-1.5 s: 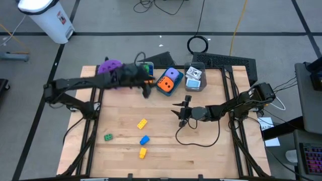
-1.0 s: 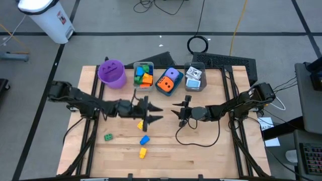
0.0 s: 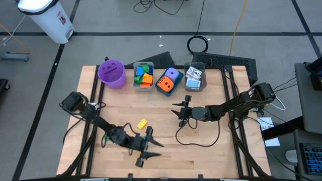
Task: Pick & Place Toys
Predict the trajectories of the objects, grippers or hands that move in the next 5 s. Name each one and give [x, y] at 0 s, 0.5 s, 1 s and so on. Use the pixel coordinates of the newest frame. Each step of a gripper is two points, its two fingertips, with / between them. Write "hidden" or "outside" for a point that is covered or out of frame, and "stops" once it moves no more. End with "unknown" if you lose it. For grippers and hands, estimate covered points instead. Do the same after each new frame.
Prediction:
robot's left gripper: [164, 147]/[162, 155] [155, 142]/[155, 149] [142, 120]/[145, 125] [142, 117]/[145, 122] [143, 117]/[146, 122] [144, 119]/[147, 123] [143, 120]/[147, 124] [143, 120]/[146, 124] [140, 117]/[144, 121] [140, 117]/[146, 122] [140, 117]/[146, 124]

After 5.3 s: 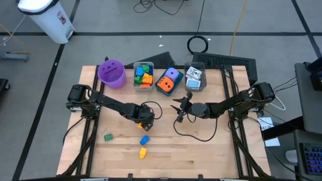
long yellow toy brick: [141, 123] [140, 123] [142, 112] [144, 81] [140, 80] stops
robot's left gripper: [140, 117]/[145, 122] [141, 117]/[144, 120] [144, 107]/[147, 110] [147, 73]/[150, 76] [137, 71]/[141, 73] [139, 71]/[144, 74] [140, 69]/[146, 72] [134, 88]/[138, 93] [132, 116]/[135, 124] [118, 130]/[121, 137] [106, 132]/[108, 140]
robot's right gripper: [170, 105]/[172, 100] [170, 105]/[172, 100] [170, 105]/[172, 100] [170, 105]/[172, 100] [170, 105]/[172, 100] [170, 105]/[172, 100] [170, 105]/[172, 100] [170, 105]/[172, 100] [169, 113]/[169, 108] [171, 125]/[171, 120] [172, 126]/[171, 120]

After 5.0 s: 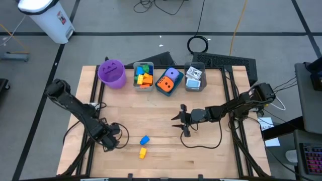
green toy brick: hidden hidden hidden hidden hidden [145, 108] [147, 70] [146, 68] [146, 69] hidden [145, 69]
robot's left gripper: [106, 132]/[108, 140] [107, 133]/[109, 140] [106, 132]/[109, 139] [107, 134]/[110, 140] [119, 138]/[120, 142] [145, 111]/[146, 115] [145, 71]/[148, 74] [141, 67]/[145, 70] [140, 67]/[146, 71] [148, 84]/[152, 89] [151, 110]/[152, 116]

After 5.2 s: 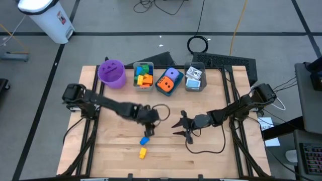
blue toy brick: [144, 140] [144, 140] [144, 140] [144, 140] [144, 140] [144, 141] [143, 141] [141, 142] [141, 140] [143, 135] [152, 124]
robot's left gripper: [155, 120]/[156, 126] [159, 119]/[160, 123] [145, 115]/[145, 119] [143, 114]/[144, 118] [144, 111]/[144, 116] [144, 112]/[145, 116] [146, 112]/[147, 117] stops
robot's right gripper: [172, 133]/[172, 128] [166, 137]/[165, 132] [155, 145]/[153, 140] [151, 142]/[150, 137] [150, 143]/[148, 138] [150, 143]/[149, 139] [148, 145]/[146, 140] [146, 145]/[144, 140] [145, 142]/[145, 142] [145, 138]/[145, 138] [156, 126]/[156, 126]

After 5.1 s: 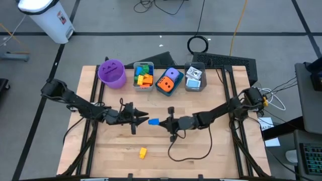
blue toy brick: [154, 122] [155, 119] [155, 119] [155, 118] [155, 117] [155, 116] [155, 107] [153, 94] [151, 81] [149, 73] [149, 72]
robot's left gripper: [149, 114]/[149, 118] [152, 111]/[152, 115] [153, 109]/[154, 115] [160, 115]/[161, 121] [161, 115]/[162, 119] [161, 116]/[162, 120] [160, 102]/[161, 106] [151, 73]/[155, 76] [150, 67]/[154, 69] [149, 66]/[155, 69] [143, 66]/[147, 71]
robot's right gripper: [157, 124]/[157, 124] [159, 121]/[159, 121] [159, 121]/[159, 121] [158, 119]/[158, 119] [158, 119]/[158, 119] [160, 121]/[160, 116] [170, 120]/[170, 114] [175, 119]/[175, 114] stops

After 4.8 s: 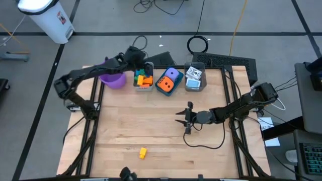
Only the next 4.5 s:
robot's left gripper: [147, 62]/[153, 65] [137, 85]/[141, 91] [142, 120]/[144, 127] [144, 139]/[146, 146] [144, 146]/[145, 153] [145, 146]/[146, 153] [144, 150]/[145, 156] [143, 153]/[143, 156] [145, 159]/[145, 159] [151, 154]/[151, 154]

